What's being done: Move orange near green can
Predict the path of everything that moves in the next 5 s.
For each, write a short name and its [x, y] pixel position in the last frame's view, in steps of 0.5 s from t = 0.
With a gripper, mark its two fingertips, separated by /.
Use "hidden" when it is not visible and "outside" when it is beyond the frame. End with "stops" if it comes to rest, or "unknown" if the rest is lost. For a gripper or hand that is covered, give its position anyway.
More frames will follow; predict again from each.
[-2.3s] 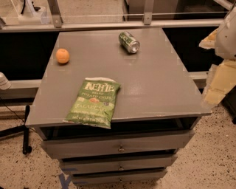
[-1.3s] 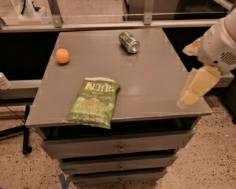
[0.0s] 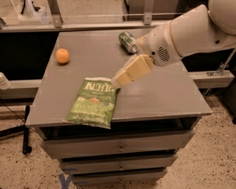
orange: [63, 56] [63, 56] [63, 56] [63, 56] [63, 56] [63, 56] [63, 56] [63, 56] [63, 56] [65, 54] [73, 53]
robot gripper: [114, 85]/[136, 42] [101, 89]/[126, 52] [83, 86]/[111, 55] [65, 77]/[94, 51] [52, 73]/[81, 48] [50, 71]/[77, 47] [48, 69]/[74, 45] [48, 68]/[72, 45] [53, 63]/[69, 47] [58, 58]/[68, 48] [66, 56]/[76, 46]

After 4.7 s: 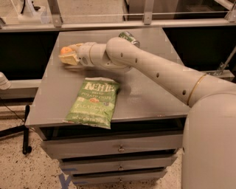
orange: [67, 54] [80, 54] [101, 57] [111, 57] [115, 56] [126, 49] [136, 46] [141, 48] [140, 50] stops
robot gripper: [59, 57]/[69, 47] [73, 58]/[83, 47] [92, 61]/[104, 50] [102, 61]/[115, 50] [106, 60]/[118, 49] [118, 53]/[129, 42] [129, 50]/[139, 39] [133, 52]/[144, 41] [133, 54]/[143, 43] [132, 55]/[143, 44] [132, 56]/[146, 44]

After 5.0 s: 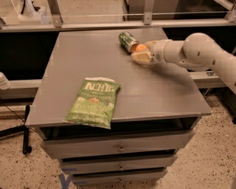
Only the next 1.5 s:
robot gripper: [132, 56]/[146, 44] [130, 62]/[153, 40] [132, 62]/[158, 38] [147, 53]/[170, 29]

